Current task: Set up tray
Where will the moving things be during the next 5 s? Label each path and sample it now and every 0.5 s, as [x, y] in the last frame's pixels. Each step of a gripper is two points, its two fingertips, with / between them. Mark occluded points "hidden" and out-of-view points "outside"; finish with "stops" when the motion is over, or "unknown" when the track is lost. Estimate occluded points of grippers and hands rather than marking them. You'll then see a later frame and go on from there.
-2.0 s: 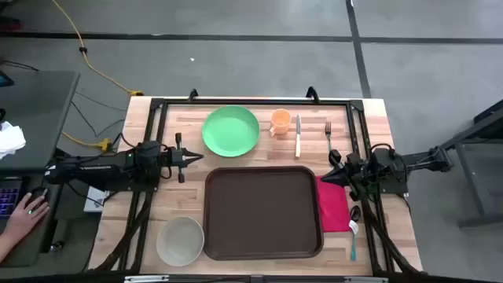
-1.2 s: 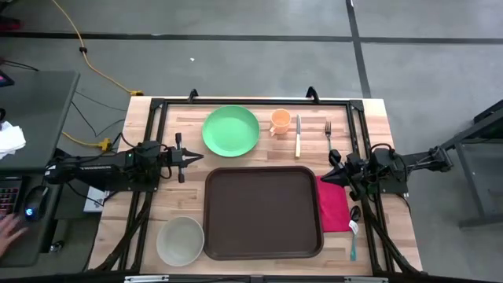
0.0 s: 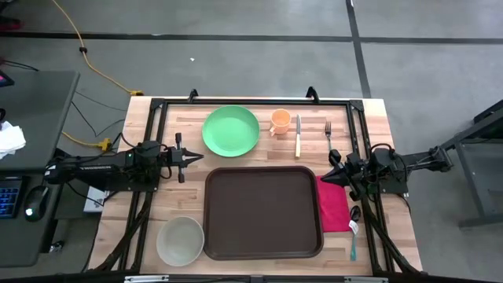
robot's left gripper: [204, 156]/[204, 158] [204, 156]/[204, 158] [204, 156]/[204, 158] [201, 147]/[202, 149] [192, 130]/[193, 132] [235, 115]/[235, 118] [263, 107]/[263, 110] [261, 94]/[261, 96] [269, 98]/[269, 101] [272, 97]/[272, 99] [280, 96]/[281, 97]
robot's right gripper: [323, 180]/[323, 180] [323, 180]/[323, 180] [322, 171]/[322, 171] [329, 139]/[329, 139] [334, 128]/[334, 128] [338, 126]/[338, 126] [338, 125]/[338, 125] [325, 139]/[325, 139] [321, 144]/[321, 144] stops

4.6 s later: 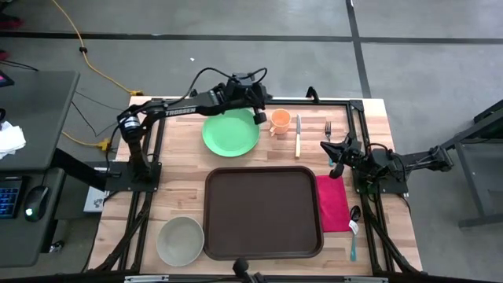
robot's left gripper: [272, 96]/[273, 97] [280, 99]/[280, 101] [265, 117]/[265, 118] [272, 118]/[272, 119] [270, 114]/[271, 116] [275, 114]/[275, 115] [272, 108]/[273, 109] [271, 105]/[274, 111] [271, 107]/[274, 116] stops

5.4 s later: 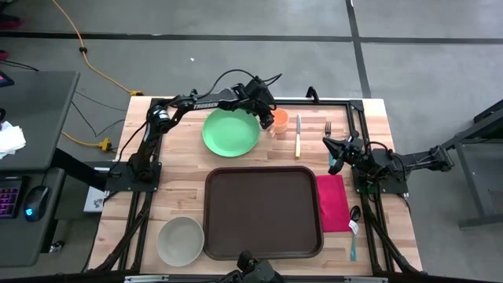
orange cup: [278, 122] [276, 123] [276, 125] [279, 116] [270, 113] [263, 117] [254, 130] [251, 143] [245, 153] [243, 160] [242, 159]
robot's left gripper: [270, 110]/[274, 117] [271, 112]/[273, 115] [274, 114]/[274, 115] [278, 104]/[278, 104] [266, 101]/[266, 101] [263, 101]/[263, 101] [254, 117]/[254, 117] [253, 132]/[253, 132] [247, 141]/[247, 141] [245, 144]/[245, 144] [244, 144]/[244, 144]

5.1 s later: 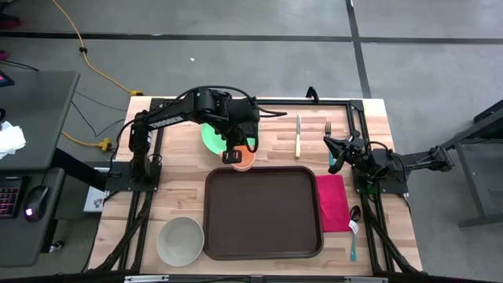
orange cup: [241, 159] [239, 160] [240, 168] [230, 172] [223, 178] [220, 178] [221, 182] [221, 184] [221, 183] [220, 180] [220, 179]
robot's left gripper: [244, 143]/[244, 143] [242, 146]/[242, 146] [243, 155]/[243, 155] [232, 158]/[232, 158] [225, 165]/[225, 165] [220, 166]/[220, 166] [223, 169]/[223, 169] [222, 172]/[222, 172] [222, 172]/[222, 172] [221, 166]/[221, 166] [221, 168]/[221, 168]

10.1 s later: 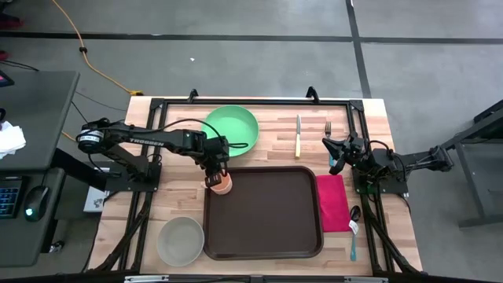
robot's left gripper: [220, 170]/[220, 173] [220, 170]/[220, 172] [221, 169]/[221, 172] [220, 167]/[221, 174] [220, 167]/[221, 175] [217, 161]/[218, 170] [216, 139]/[217, 149] [203, 115]/[208, 123] [201, 102]/[207, 107] [204, 109]/[210, 114] [203, 113]/[209, 117]

